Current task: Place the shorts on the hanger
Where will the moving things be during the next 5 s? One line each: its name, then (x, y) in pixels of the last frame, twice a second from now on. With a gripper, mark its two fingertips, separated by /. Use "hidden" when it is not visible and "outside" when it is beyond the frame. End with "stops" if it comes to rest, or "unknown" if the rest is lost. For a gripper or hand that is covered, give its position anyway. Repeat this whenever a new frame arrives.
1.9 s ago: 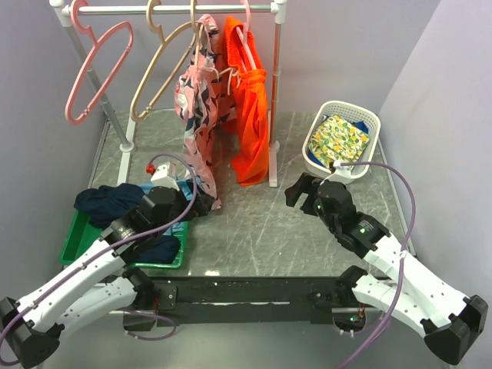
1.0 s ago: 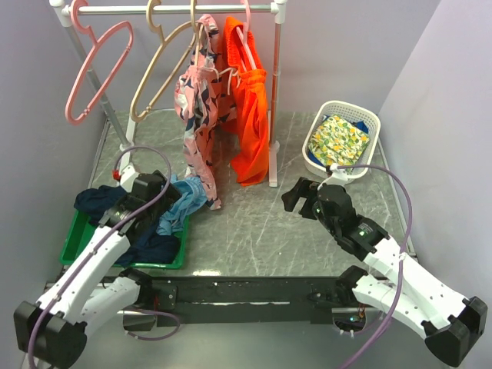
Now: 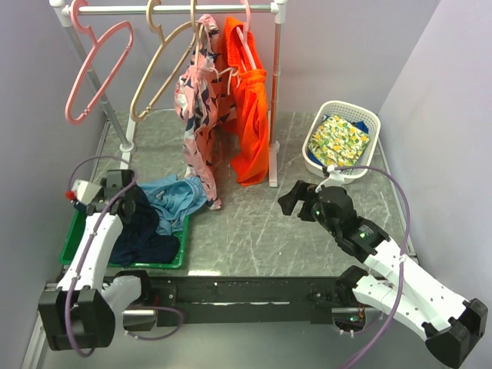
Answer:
navy shorts: (132, 223) (132, 223) (122, 226) (109, 208) (183, 180) (230, 206) (254, 242) (260, 254) (260, 255) (261, 256) (262, 258)
robot's left gripper: (116, 220)/(125, 197) (117, 217)/(117, 217) (87, 197)/(87, 197) (64, 154)/(64, 154) (148, 119)/(148, 119) (249, 166)/(249, 166) (258, 238)/(276, 241) (225, 215)/(234, 214) (228, 213)/(242, 212) (241, 205)/(255, 206) (242, 226)/(251, 228)
robot's right gripper: (280, 199)/(303, 203) (278, 202)/(301, 205) (278, 204)/(301, 207) (275, 202)/(298, 204) (278, 190)/(301, 192) (289, 186)/(312, 191) (296, 203)/(318, 211) (278, 215)/(300, 219) (267, 220)/(290, 222) (279, 246)/(279, 246) (282, 245)/(282, 245)

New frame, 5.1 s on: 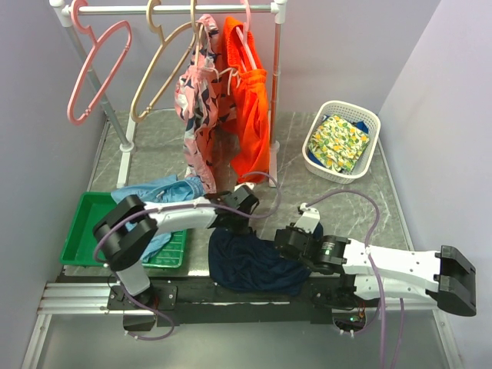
navy shorts: (262, 259) (263, 247) (266, 216) (260, 222) (259, 223) (258, 224) (257, 224) (258, 213) (254, 185) (246, 221) (246, 228)
robot's left gripper: (245, 231)/(245, 232) (230, 200)/(230, 200) (224, 138)/(224, 138) (217, 249)/(219, 249) (207, 242)/(222, 240) (204, 270)/(225, 269) (211, 269)/(214, 268) (207, 217)/(207, 217) (199, 140)/(199, 140) (214, 213)/(214, 213) (205, 207)/(227, 209)
robot's right gripper: (283, 244)/(283, 244) (287, 208)/(287, 208) (312, 142)/(312, 142) (287, 247)/(299, 250) (269, 217)/(284, 218) (262, 216)/(277, 214) (273, 213)/(275, 213) (288, 184)/(288, 184) (318, 120)/(318, 120) (299, 203)/(299, 203) (288, 216)/(288, 216)

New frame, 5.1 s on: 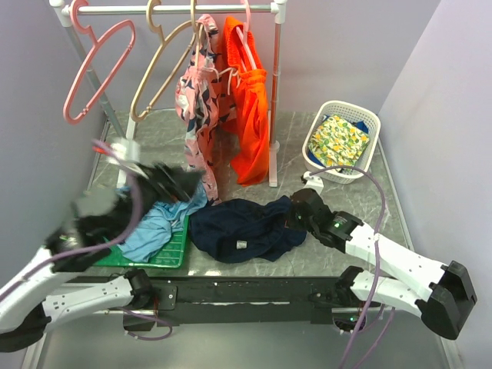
beige hanger: (163, 65) (163, 65) (163, 65) (165, 64) (165, 63) (162, 61) (156, 61) (145, 79) (143, 124) (183, 180) (210, 228)
robot's left gripper: (184, 167)/(207, 169) (120, 60)/(153, 49) (128, 65)/(151, 62) (141, 76)/(156, 75) (154, 75)/(162, 75) (159, 76)/(160, 76) (153, 70)/(153, 70) (155, 100)/(155, 100) (116, 155)/(117, 155) (173, 207)/(173, 208) (189, 241)/(189, 241)

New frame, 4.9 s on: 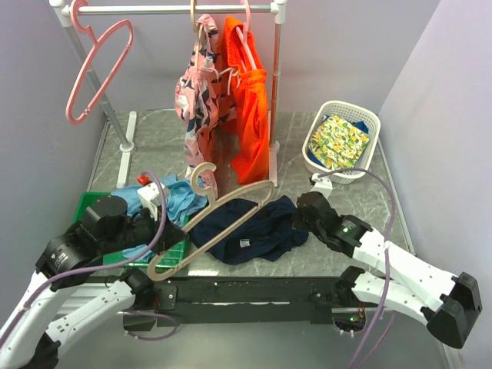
navy shorts: (248, 230) (248, 230) (247, 230) (247, 228) (249, 225) (252, 219) (254, 217) (256, 216) (260, 216) (264, 215) (268, 214)
beige hanger: (209, 224) (212, 238) (218, 241) (250, 241) (260, 234) (259, 230) (265, 230) (272, 230) (278, 236) (282, 237) (282, 233)
robot's left gripper: (188, 235)/(188, 235) (191, 248)/(192, 248) (195, 248)/(195, 248) (239, 255)/(239, 256) (250, 244)/(250, 244) (250, 240)/(250, 240) (254, 240)/(255, 241) (263, 242)/(263, 242) (260, 234)/(277, 257) (240, 239)/(254, 246) (234, 241)/(251, 247)
robot's right gripper: (294, 216)/(294, 216) (292, 211)/(292, 211) (292, 210)/(292, 210) (291, 209)/(291, 209) (291, 211)/(291, 211) (282, 214)/(302, 219) (307, 186)/(325, 202) (298, 193)/(309, 207) (304, 211)/(305, 212) (308, 208)/(309, 210) (311, 205)/(312, 206)

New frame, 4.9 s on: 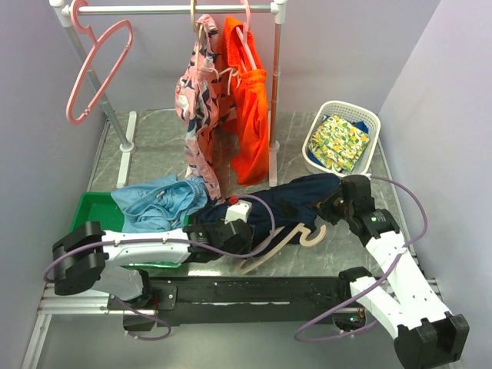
navy shorts: (268, 214) (269, 213) (273, 213) (273, 212) (270, 214) (266, 216) (266, 217) (267, 216) (274, 214) (264, 213) (255, 214)
beige hanger: (282, 234) (281, 228) (280, 219) (281, 212) (277, 215) (277, 218) (277, 219) (276, 219) (273, 207) (263, 195) (253, 188)
robot's left gripper: (234, 242)/(251, 247) (244, 242)/(244, 242) (233, 247)/(233, 247) (258, 228)/(258, 228) (254, 208)/(275, 223) (229, 225)/(249, 245) (237, 231)/(255, 253) (257, 237)/(258, 238) (249, 233)/(251, 234) (235, 209)/(236, 211) (226, 217)/(227, 219)
robot's right gripper: (311, 205)/(312, 206) (318, 202)/(319, 204) (322, 194)/(323, 196) (316, 186)/(317, 188) (315, 194)/(315, 196) (310, 198)/(311, 200) (309, 198)/(309, 200) (306, 194)/(308, 198) (301, 160)/(316, 175) (283, 181)/(299, 179) (286, 169)/(286, 169)

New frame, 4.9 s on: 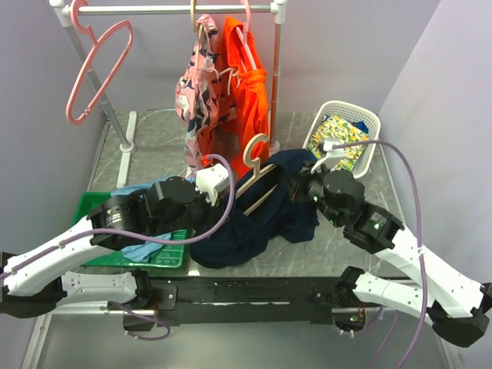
navy shorts: (256, 213) (246, 218) (231, 230) (215, 243) (208, 247) (201, 239) (181, 215) (174, 187) (180, 178) (167, 150) (164, 129)
beige hanger: (254, 188) (241, 193) (219, 210) (194, 224) (184, 228) (171, 215) (146, 181) (146, 140) (150, 119) (136, 84) (139, 60)
pink patterned shorts: (199, 108) (199, 108) (199, 108) (199, 108) (199, 108) (202, 104) (206, 99) (208, 98) (210, 100) (213, 105) (214, 107)
robot's left gripper: (227, 216)/(229, 218) (208, 214)/(210, 216) (190, 238)/(192, 240) (164, 254)/(165, 255) (156, 258)/(157, 260) (148, 251)/(150, 252) (126, 224)/(128, 224) (149, 181)/(152, 181) (148, 152)/(151, 152) (140, 119)/(143, 119) (145, 98)/(147, 97)
robot's right gripper: (284, 175)/(285, 175) (269, 167)/(284, 164) (248, 142)/(269, 137) (191, 135)/(218, 127) (186, 149)/(205, 142) (216, 151)/(216, 151) (236, 145)/(236, 145) (241, 143)/(241, 143) (243, 143)/(243, 143) stops

